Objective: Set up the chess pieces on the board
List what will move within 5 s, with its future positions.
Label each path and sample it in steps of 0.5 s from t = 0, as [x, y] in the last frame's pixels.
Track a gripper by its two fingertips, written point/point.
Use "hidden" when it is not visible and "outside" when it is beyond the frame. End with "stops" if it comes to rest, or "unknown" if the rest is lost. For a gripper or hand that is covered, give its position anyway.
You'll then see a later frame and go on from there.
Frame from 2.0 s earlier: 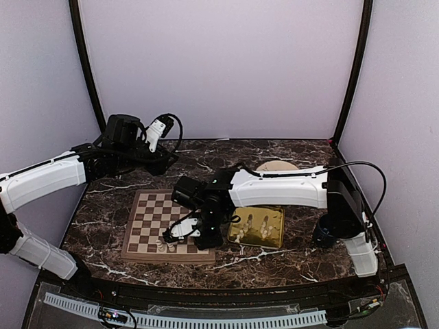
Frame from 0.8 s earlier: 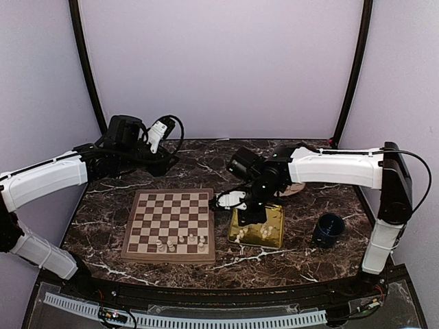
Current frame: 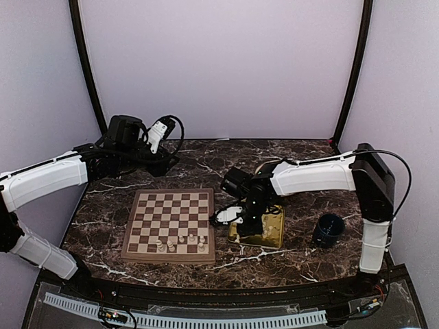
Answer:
robot's left gripper: [167, 152]/[178, 160] [168, 152]/[179, 161] [169, 153]/[180, 162] [167, 154]/[179, 162] [158, 147]/[171, 154] [153, 143]/[166, 149] [161, 148]/[171, 153] [184, 207]/[191, 214] [189, 215]/[194, 220] stops
robot's right gripper: [242, 237]/[242, 229] [240, 234]/[240, 231] [238, 226]/[238, 223] [224, 213]/[224, 211] [195, 217]/[195, 215] [189, 223]/[189, 219] [203, 219]/[203, 210] [262, 195]/[265, 185] [264, 189]/[268, 178] [263, 190]/[267, 180] [263, 192]/[266, 182]

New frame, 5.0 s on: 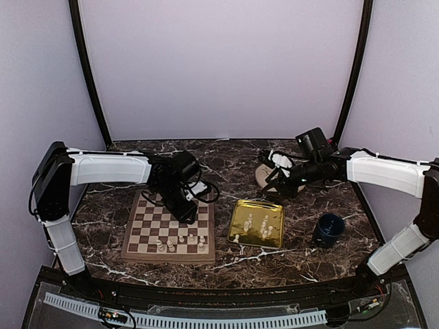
white chess pawn: [191, 222] [191, 222] [191, 222] [185, 223] [171, 231] [172, 238] stops
robot's left gripper: [187, 217]/[193, 223] [187, 218]/[193, 223] [188, 220]/[191, 224] [182, 222]/[185, 224] [167, 233]/[169, 235] [171, 236]/[173, 238] [170, 236]/[175, 240] [173, 215]/[179, 221] [178, 160]/[193, 171] [167, 158]/[180, 165] [167, 158]/[180, 166]
robot's right gripper: [263, 192]/[266, 182] [262, 194]/[266, 184] [262, 195]/[266, 185] [262, 196]/[265, 186] [262, 198]/[265, 188] [262, 198]/[265, 189] [262, 199]/[265, 189] [262, 191]/[265, 181] [249, 206]/[251, 198] [247, 218]/[249, 209] [249, 217]/[250, 214]

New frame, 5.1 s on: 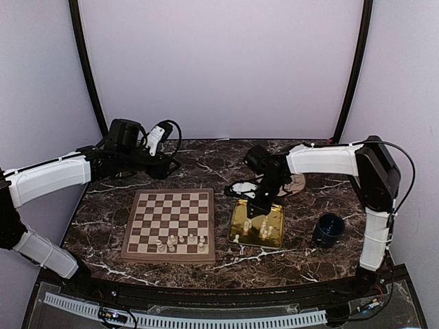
white chess piece: [250, 220] [237, 211] [222, 201] [207, 215] [204, 218] [204, 220] [204, 221] [204, 221] [204, 221] [204, 221] [192, 217]
robot's left gripper: [167, 158]/[180, 166] [168, 158]/[181, 166] [159, 155]/[181, 165] [149, 151]/[172, 160] [150, 153]/[173, 161] [152, 155]/[171, 164] [190, 182]/[200, 192] [200, 209]/[207, 220] [203, 213]/[207, 219] [203, 220]/[205, 222] [192, 212]/[194, 214]
robot's right gripper: [250, 216]/[250, 214] [249, 207]/[250, 205] [222, 199]/[223, 196] [205, 215]/[205, 212] [202, 216]/[203, 213] [204, 220]/[205, 213] [253, 192]/[255, 184] [262, 202]/[266, 191] [261, 203]/[265, 193] stops

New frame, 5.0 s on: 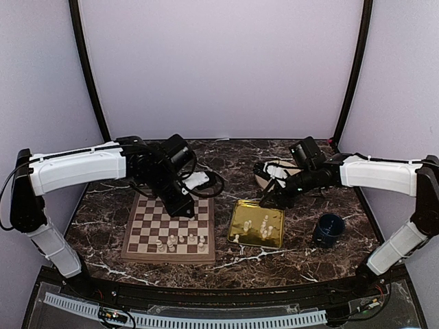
white chess piece: [191, 217] [183, 244] stops
white chess piece: [246, 226] [246, 226] [246, 226] [246, 226] [246, 226] [246, 226] [246, 226] [246, 226] [246, 228] [241, 226] [220, 227]
robot's left gripper: [191, 214]/[192, 216] [183, 242]/[184, 245] [184, 245]/[186, 248] [183, 245]/[184, 249] [182, 242]/[184, 247] [185, 236]/[188, 244] [201, 180]/[208, 192] [186, 173]/[196, 183] [185, 170]/[196, 180] [179, 161]/[191, 171] [161, 148]/[175, 157]
robot's right gripper: [260, 204]/[264, 194] [260, 206]/[263, 196] [260, 206]/[263, 196] [259, 207]/[262, 198] [259, 208]/[262, 198] [259, 208]/[262, 198] [253, 212]/[255, 203] [245, 228]/[246, 219] [244, 229]/[245, 225] [242, 225]/[242, 223] [217, 206]/[217, 205]

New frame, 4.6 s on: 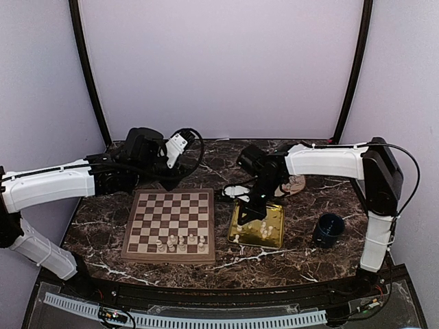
white chess piece: [239, 225] [215, 228] [192, 231] [192, 243] stops
robot's left gripper: [178, 159]/[189, 170] [156, 146]/[171, 153] [144, 138]/[159, 143] [144, 137]/[159, 142] [145, 137]/[159, 143] [145, 138]/[160, 143] [147, 139]/[161, 144] [152, 145]/[166, 151] [154, 148]/[168, 154] [155, 149]/[169, 156] [157, 151]/[170, 157]
robot's right gripper: [240, 223]/[240, 221] [209, 209]/[209, 208] [191, 230]/[191, 228] [191, 241]/[191, 239] [192, 245]/[192, 243] [191, 247]/[190, 242] [195, 245]/[194, 236] [248, 217]/[249, 209] [264, 218]/[266, 212] stops

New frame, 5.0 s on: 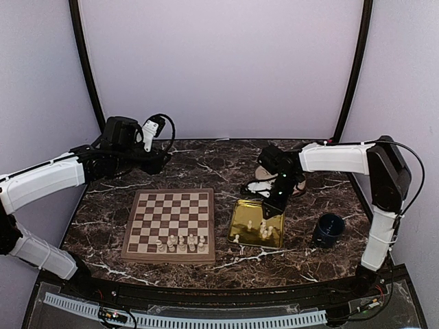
white chess piece: [265, 219] [246, 198] [224, 203] [202, 222] [201, 222] [201, 222] [201, 222] [201, 222] [200, 222] [186, 219] [153, 218]
robot's left gripper: [157, 151]/[170, 157] [157, 151]/[170, 158] [153, 149]/[167, 155] [152, 149]/[166, 155] [154, 150]/[168, 157] [187, 168]/[196, 174] [198, 205]/[205, 213] [200, 212]/[206, 219] [199, 219]/[203, 223] [189, 214]/[191, 217] [153, 213]/[157, 215]
robot's right gripper: [266, 217]/[267, 214] [254, 198]/[255, 196] [215, 206]/[216, 203] [202, 222]/[203, 218] [209, 222]/[210, 214] [263, 197]/[267, 189] [274, 191]/[279, 183] [272, 194]/[276, 185] [272, 195]/[276, 186] [271, 196]/[275, 187] [271, 198]/[275, 189]

